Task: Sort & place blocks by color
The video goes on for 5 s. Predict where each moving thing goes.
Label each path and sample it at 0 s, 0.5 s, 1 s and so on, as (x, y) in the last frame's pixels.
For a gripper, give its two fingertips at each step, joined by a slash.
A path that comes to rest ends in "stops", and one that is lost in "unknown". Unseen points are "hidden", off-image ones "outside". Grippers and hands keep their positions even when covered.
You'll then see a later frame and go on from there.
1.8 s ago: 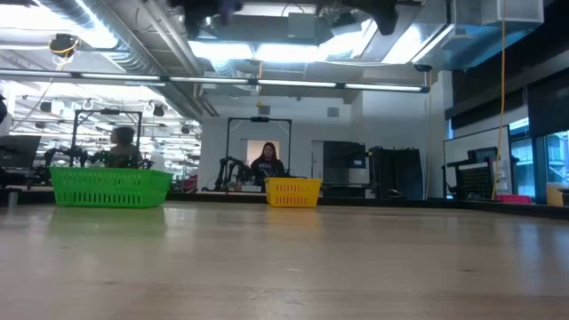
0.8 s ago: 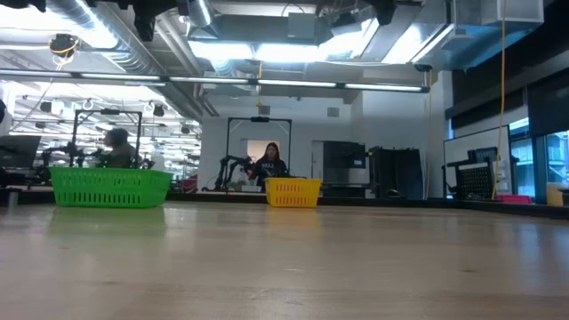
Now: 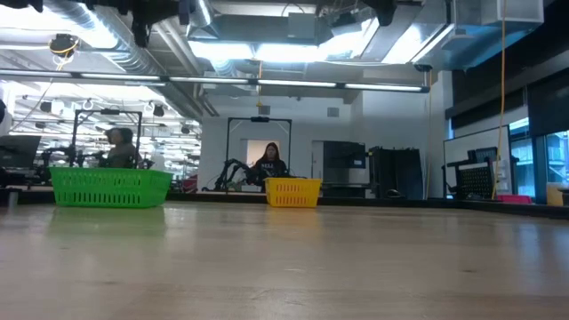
purple block: (185, 12) (161, 78) hidden hidden hidden hidden hidden hidden hidden hidden hidden
robot's left gripper: (195, 5)/outside (167, 88)/(172, 84) (124, 167)/(130, 166) (120, 190)/(129, 188) (114, 190)/(135, 186) (159, 119)/(175, 107) outside outside outside outside outside
robot's right gripper: outside outside outside outside/(338, 1) outside/(338, 0) outside/(338, 0) outside/(338, 0) outside outside outside outside

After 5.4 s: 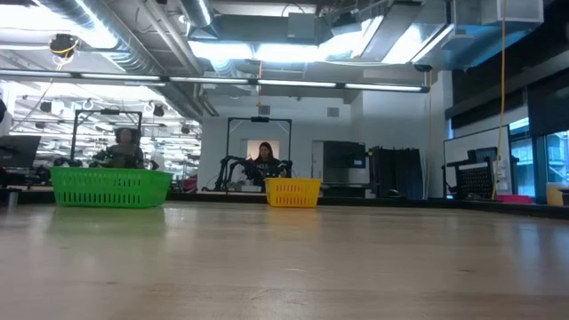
green block: hidden hidden hidden hidden (480, 18) (423, 12) (327, 4) (306, 12) (307, 17) (307, 15) (311, 8)
robot's right gripper: outside outside outside outside outside (356, 15)/(355, 44) outside/(300, 0) (296, 0)/(297, 16) (296, 6)/(298, 22) (296, 4)/(297, 20) outside/(304, 13)

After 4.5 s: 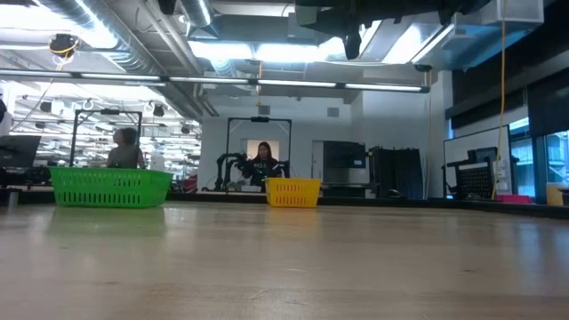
green block: (307, 15) (311, 8) (313, 5) (313, 5) (313, 5) hidden hidden hidden hidden hidden hidden
robot's right gripper: (296, 4)/(297, 20) outside/(304, 13) outside/(305, 11) outside/(305, 11) outside/(304, 7) outside outside outside outside outside outside

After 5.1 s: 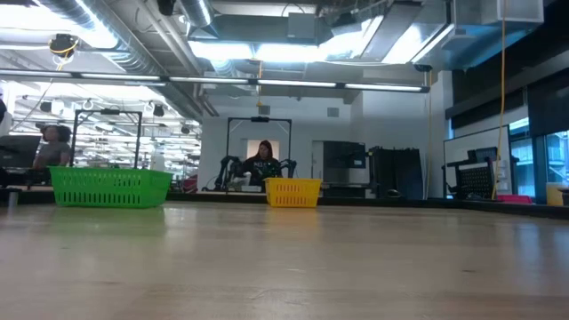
robot's right gripper: outside outside/(420, 41) outside outside outside outside outside outside outside stops

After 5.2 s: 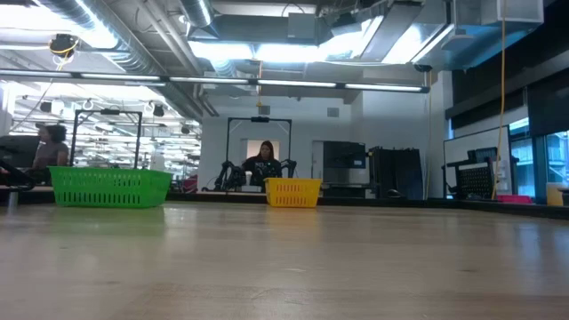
robot's left gripper: outside (117, 53)/(92, 44) outside outside outside outside outside outside outside outside outside
robot's right gripper: outside outside outside outside outside outside outside outside/(347, 3) outside outside outside

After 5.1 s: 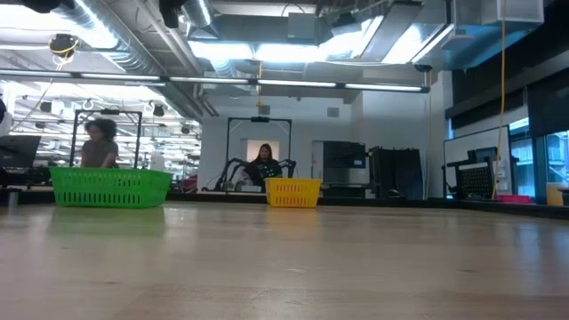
robot's left gripper: outside outside outside outside outside outside outside outside outside (142, 11)/(142, 11) (141, 19)/(141, 19)
robot's right gripper: outside outside outside outside outside outside/(425, 36) outside outside outside stops

